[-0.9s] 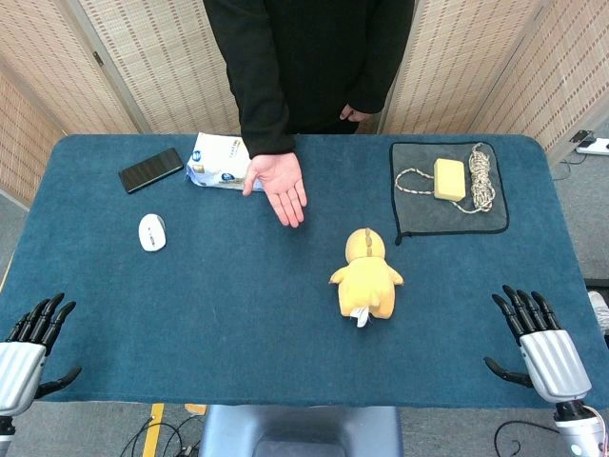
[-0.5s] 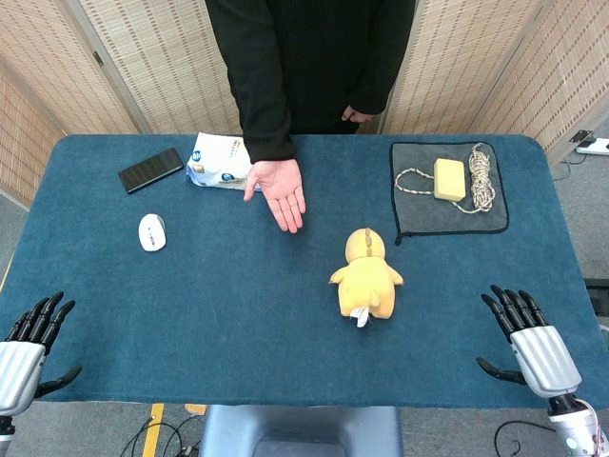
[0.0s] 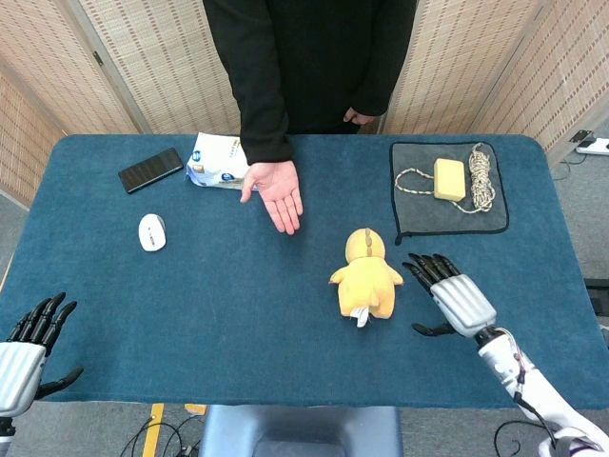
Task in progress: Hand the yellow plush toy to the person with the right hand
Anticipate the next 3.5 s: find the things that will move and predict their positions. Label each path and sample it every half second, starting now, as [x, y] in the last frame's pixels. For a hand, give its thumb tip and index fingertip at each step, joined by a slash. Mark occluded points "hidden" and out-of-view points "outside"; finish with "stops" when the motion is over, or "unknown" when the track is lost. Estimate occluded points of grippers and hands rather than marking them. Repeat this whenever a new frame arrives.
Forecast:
yellow plush toy: [366, 276] [364, 274] [354, 264] [328, 235] [286, 199] [287, 189] [285, 186] [280, 184]
left robot hand: [83, 368]/[76, 302] [71, 366]/[61, 299] [71, 366]/[59, 300] [72, 365]/[60, 298] [67, 362]/[53, 294] [69, 360]/[55, 293] [72, 361]/[62, 295] [76, 363]/[67, 297]
right robot hand: [413, 326]/[402, 264] [367, 314]/[350, 260] [360, 301]/[348, 253] [341, 275]/[329, 228] [290, 234]/[284, 189] [290, 233]/[278, 169] [326, 253]/[317, 177] [451, 315]/[454, 251]
human hand on the left: [242, 202]/[282, 232] [242, 205]/[284, 235] [244, 206]/[286, 235] [247, 207]/[289, 235] [249, 206]/[289, 236] [255, 189]/[288, 227] [251, 181]/[285, 218] [246, 177]/[280, 214]

